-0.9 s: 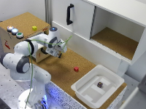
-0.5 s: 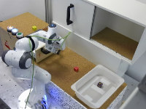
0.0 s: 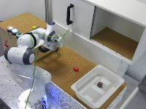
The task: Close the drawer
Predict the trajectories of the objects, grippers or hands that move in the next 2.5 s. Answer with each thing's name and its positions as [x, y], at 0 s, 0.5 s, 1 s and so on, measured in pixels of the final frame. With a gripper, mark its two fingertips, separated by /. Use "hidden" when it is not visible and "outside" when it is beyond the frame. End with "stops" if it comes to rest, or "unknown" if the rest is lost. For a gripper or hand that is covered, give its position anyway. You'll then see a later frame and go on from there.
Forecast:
wooden drawer with black handle: [39, 46] [36, 44] [35, 42] [33, 40] stops
gripper: [54, 47]/[54, 47] [50, 43]/[50, 43] [47, 41]/[47, 41] [44, 39]/[44, 39] [44, 37]/[44, 37] [47, 35]/[41, 33]

